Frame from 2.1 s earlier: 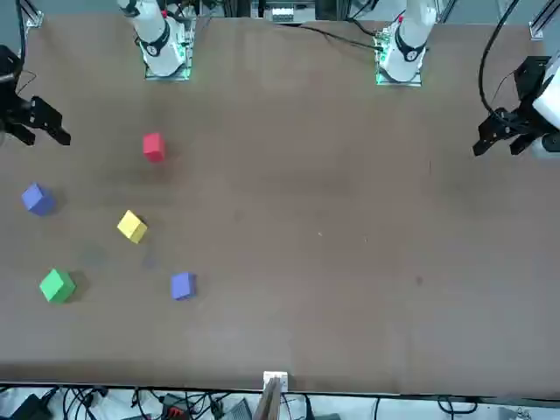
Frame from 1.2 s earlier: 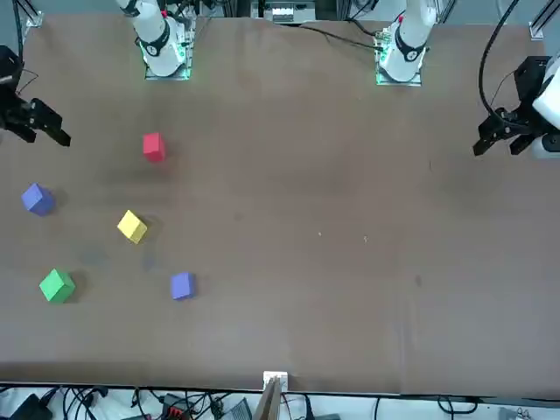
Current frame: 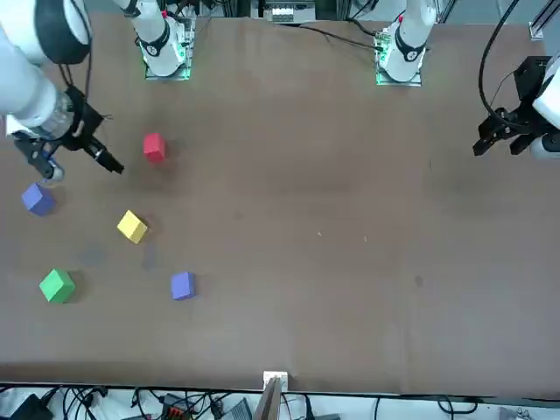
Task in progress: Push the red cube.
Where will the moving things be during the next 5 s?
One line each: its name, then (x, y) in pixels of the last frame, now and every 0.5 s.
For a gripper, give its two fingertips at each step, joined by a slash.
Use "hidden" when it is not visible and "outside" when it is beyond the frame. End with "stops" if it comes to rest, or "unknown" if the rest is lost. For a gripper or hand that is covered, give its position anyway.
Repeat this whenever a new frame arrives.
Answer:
left gripper: (123, 169)/(117, 171) (136, 156)/(132, 158) (148, 154)/(143, 157) (160, 155)/(155, 157) (166, 153)/(160, 156) (166, 150)/(160, 152) (166, 153)/(159, 154) (168, 153)/(160, 154) (171, 155)/(162, 156) (174, 157)/(164, 159) (176, 158)/(166, 160)

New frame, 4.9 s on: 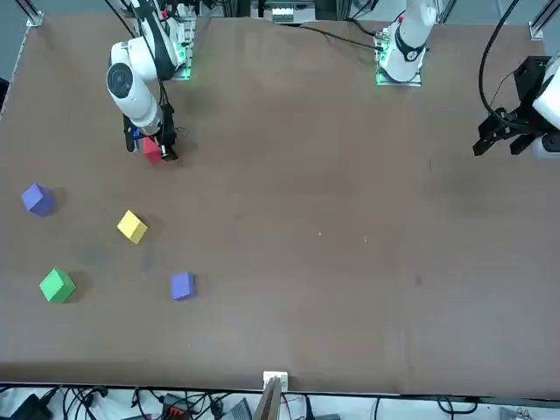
red cube: (154, 147) (154, 147) (154, 147) (154, 147) (152, 148) (144, 149) (130, 150) (121, 150) (107, 149) (94, 147) (81, 145)
left gripper: (176, 158)/(166, 160) (175, 156)/(165, 158) (172, 155)/(161, 157) (171, 155)/(159, 157) (167, 155)/(154, 158) (156, 157)/(143, 159) (144, 159)/(129, 161) (135, 159)/(117, 160) (121, 157)/(101, 157) (107, 155)/(87, 154) (94, 154)/(74, 153)

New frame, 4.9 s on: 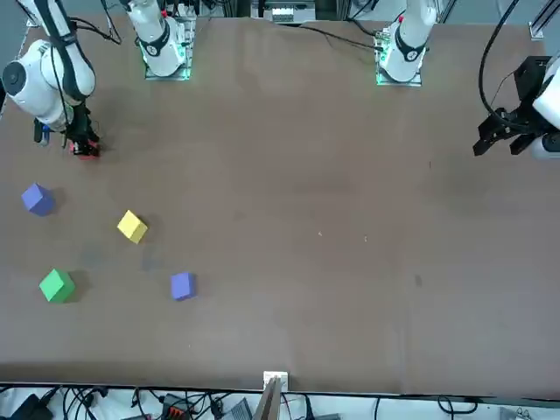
red cube: (84, 145) (71, 144) (60, 141) (55, 138) stops
left gripper: (97, 154)/(77, 153) (86, 152)/(66, 152) (76, 148)/(57, 148) (70, 146)/(51, 146) (72, 153)/(58, 155) (83, 164)/(73, 167) (97, 179)/(89, 183) (98, 194)/(92, 198) (92, 193)/(87, 198) (83, 187)/(79, 192) (77, 179)/(69, 183)

